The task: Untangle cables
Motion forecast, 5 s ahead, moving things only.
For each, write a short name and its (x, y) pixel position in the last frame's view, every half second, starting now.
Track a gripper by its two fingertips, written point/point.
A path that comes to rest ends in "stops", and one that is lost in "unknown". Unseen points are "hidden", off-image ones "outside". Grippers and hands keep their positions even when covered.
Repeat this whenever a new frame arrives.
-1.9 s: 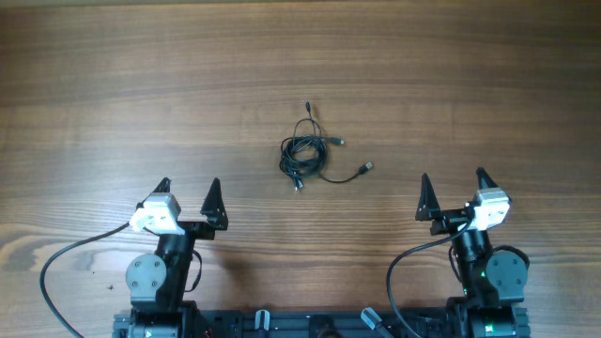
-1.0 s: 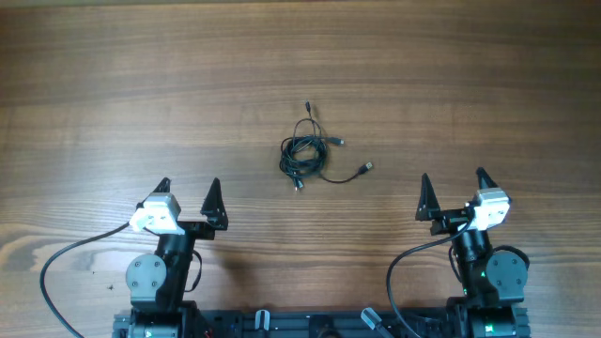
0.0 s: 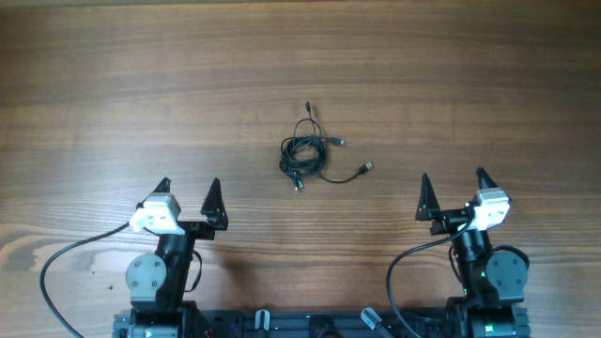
robot's left gripper: (168, 179)/(215, 180) (170, 181)/(214, 179) (171, 184)/(214, 174) (183, 167)/(225, 153) (195, 138)/(233, 122) (232, 147)/(268, 126) (277, 172)/(297, 159) (294, 171)/(294, 171) (315, 138)/(317, 138) (281, 171)/(319, 149) (292, 177)/(304, 167)
robot's right gripper: (425, 175)/(476, 169) (425, 175)/(474, 171) (424, 177)/(473, 176) (423, 170)/(472, 172) (419, 159)/(467, 162) (418, 154)/(466, 157) (418, 154)/(466, 157) (418, 154)/(466, 157) (398, 160)/(437, 163) stops

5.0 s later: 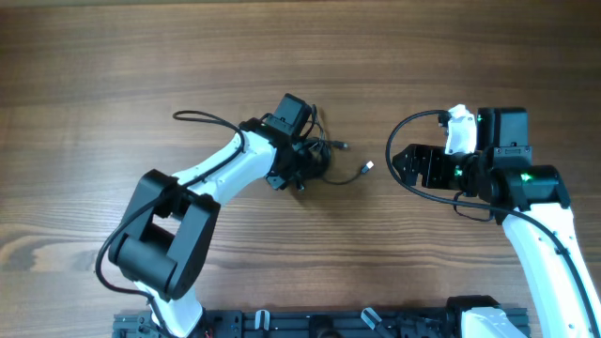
tangled black cables: (314, 157) (324, 163) (349, 161) (367, 161) (366, 164) (343, 163) (326, 159) (327, 174) (328, 182) stops
robot's left gripper: (292, 177)/(304, 167) (299, 166)/(299, 166) (333, 148)/(333, 148) (359, 147)/(360, 147) (358, 151)/(358, 151) (280, 147)/(280, 147) (258, 148)/(268, 141) (265, 154)/(299, 140) (271, 169)/(302, 160) (269, 181)/(300, 171) (282, 186)/(293, 182)
robot's right gripper: (395, 160)/(433, 164) (394, 161)/(432, 164) (392, 156)/(421, 158) (383, 163)/(404, 164) (390, 171)/(391, 171) (436, 182)/(436, 182) (437, 180)/(446, 186) (402, 157)/(426, 167) (352, 169)/(373, 172) (337, 176)/(352, 178) (340, 179)/(349, 181)

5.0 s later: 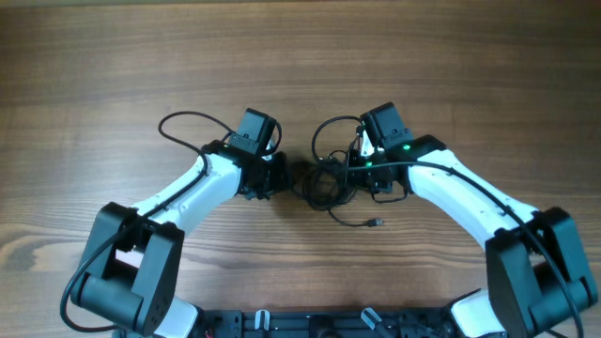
tangled black cables: (328, 184) (326, 177) (319, 153) (331, 154) (337, 158) (330, 160) (314, 149) (309, 152) (323, 155) (337, 164) (354, 177)
robot's left gripper: (282, 186)/(293, 182) (273, 173)/(273, 173) (214, 129)/(214, 129) (231, 140)/(237, 134) (300, 161)/(323, 151) (332, 170)/(333, 169) (294, 136)/(294, 136) (302, 148)/(302, 148) (317, 149)/(317, 149) (329, 160)/(330, 160) (312, 168)/(323, 163)
robot's right gripper: (340, 179)/(349, 181) (376, 190)/(377, 190) (420, 167)/(420, 167) (406, 161)/(406, 161) (346, 141)/(346, 141) (341, 140)/(341, 140) (398, 176)/(415, 185) (367, 154)/(388, 157) (350, 160)/(365, 159) (352, 150)/(353, 150) (386, 163)/(386, 163)

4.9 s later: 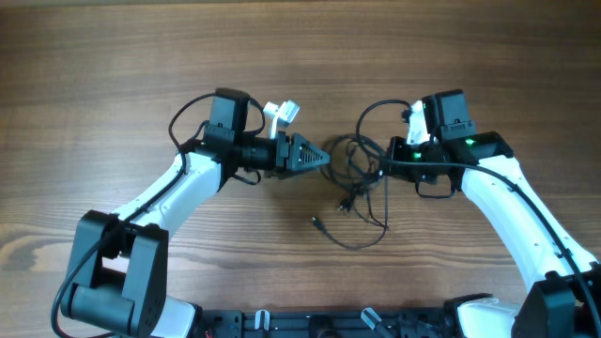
tangled black cables: (357, 178) (343, 170) (342, 168) (339, 165) (333, 159) (332, 158) (365, 187) (375, 190) stops
robot's left gripper: (320, 165)/(328, 160) (305, 169)/(320, 161) (326, 175)/(338, 171) (337, 177)/(339, 176) (316, 163)/(329, 158) (316, 157)/(316, 157) (263, 167)/(263, 167) (250, 164)/(259, 158) (286, 158)/(312, 157) (316, 145)/(343, 154) (336, 165)/(359, 175)
robot's right gripper: (383, 164)/(384, 165) (360, 153)/(360, 153) (345, 147)/(345, 147) (340, 143)/(340, 143) (339, 142)/(339, 142) (339, 142)/(339, 142) (388, 175)/(389, 175) (395, 164)/(399, 165) (397, 178)/(403, 180) (404, 183)/(413, 188) (408, 166)/(421, 173)

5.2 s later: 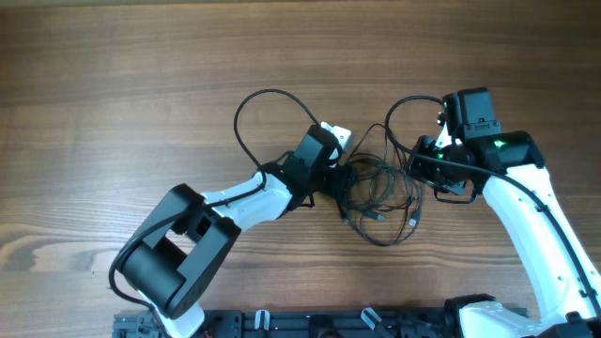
tangled black cables: (378, 190) (380, 190) (368, 172) (366, 176) (355, 172) (350, 171) (349, 171) (350, 171) (351, 172) (347, 170) (343, 167)
robot's left gripper: (335, 166)/(358, 177) (345, 172)/(346, 172) (335, 134)/(335, 134) (353, 151)/(353, 151) (335, 145)/(335, 145) (326, 146)/(326, 146) (327, 148)/(327, 148) (325, 153)/(325, 153) (331, 158)/(331, 158) (336, 150)/(336, 150) (326, 128)/(326, 128)
robot's right gripper: (407, 167)/(419, 173) (406, 168)/(418, 175) (399, 168)/(411, 172) (374, 152)/(389, 155) (392, 162)/(392, 163) (366, 157)/(381, 163) (362, 143)/(371, 154) (340, 139)/(348, 150) (331, 143)/(338, 151) (323, 137)/(329, 144) (319, 139)/(325, 147)

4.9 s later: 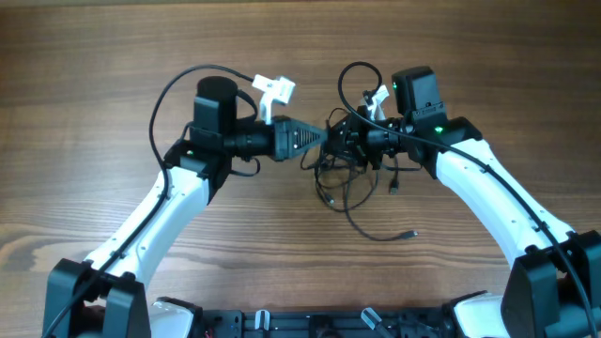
tangled black cables: (345, 169) (336, 161) (327, 158) (328, 160) (327, 163) (320, 163) (319, 163) (321, 159) (325, 159) (330, 160) (331, 152)
robot's left gripper: (325, 133)/(325, 133) (330, 134)/(330, 134) (323, 133)/(323, 133) (310, 129)/(310, 129) (309, 142)/(309, 142) (304, 130)/(304, 130) (311, 124)/(311, 124) (321, 112)/(321, 112) (320, 115)/(320, 115) (260, 156)/(260, 156) (234, 163)/(234, 163)
robot's right gripper: (319, 139)/(325, 148) (321, 128)/(326, 136) (312, 127)/(317, 134) (315, 134)/(326, 136) (309, 133)/(324, 125) (294, 129)/(304, 131) (292, 128)/(304, 141) (290, 111)/(301, 127) (296, 124)/(296, 124) (319, 139)/(319, 139) (316, 103)/(316, 103)

